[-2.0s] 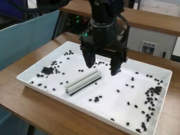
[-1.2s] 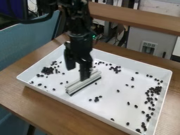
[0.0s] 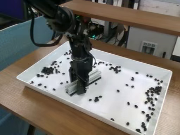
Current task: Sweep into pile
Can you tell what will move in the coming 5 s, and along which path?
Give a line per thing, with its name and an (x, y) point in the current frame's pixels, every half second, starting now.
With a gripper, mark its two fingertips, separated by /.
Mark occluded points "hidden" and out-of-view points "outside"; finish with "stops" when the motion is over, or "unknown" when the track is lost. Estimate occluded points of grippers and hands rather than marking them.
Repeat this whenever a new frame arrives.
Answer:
silver aluminum bar: (83, 82) (92, 87) (111, 93) (131, 99) (142, 103) (146, 103) (138, 102) (98, 83) (60, 74) (81, 75) (103, 77)
black beans: (104, 83) (104, 83) (104, 83) (104, 83) (104, 83) (104, 83) (103, 83) (98, 81) (93, 79) (92, 79) (91, 78)
black robot gripper: (73, 83)/(81, 94) (81, 87)/(87, 96) (101, 96)/(111, 103) (122, 105)/(135, 110) (134, 110)/(148, 114) (138, 111)/(152, 114) (130, 107)/(143, 112) (90, 88)/(100, 92) (53, 78)/(62, 81) (74, 79)/(84, 83) (96, 80)/(106, 85)

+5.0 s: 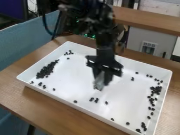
silver aluminum bar: (103, 77) (128, 101) (139, 114) (140, 115) (104, 99) (75, 87) (51, 77) (60, 71) (93, 73) (131, 84) (153, 93)
black beans: (91, 78) (91, 78) (91, 78) (91, 78) (89, 77) (86, 76) (83, 75) stops
black robot gripper: (96, 80)/(106, 85) (120, 106)/(133, 111) (131, 120)/(145, 125) (131, 122)/(145, 128) (94, 104)/(106, 111) (65, 93)/(75, 99) (42, 82)/(50, 88) (50, 75)/(59, 81) (84, 77)/(93, 82) (122, 88)/(133, 94) (143, 99)/(155, 104)

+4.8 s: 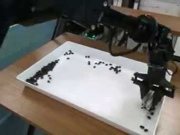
silver aluminum bar: (152, 94) (153, 91) (153, 89) (131, 85) (105, 75) (84, 68) (56, 68) (67, 67) (74, 71) (76, 75) (78, 77)
black beans: (82, 75) (82, 75) (82, 75) (80, 74) (77, 73) (73, 72) (67, 72) stops
black robot gripper: (143, 100)/(155, 105) (144, 97)/(155, 102) (144, 94)/(156, 100) (123, 89)/(134, 94) (98, 77)/(108, 82) (78, 70)/(87, 73) (49, 71)/(60, 74) (61, 69)/(70, 73) (68, 74)/(78, 78) (70, 76)/(83, 81) (71, 77)/(87, 82)

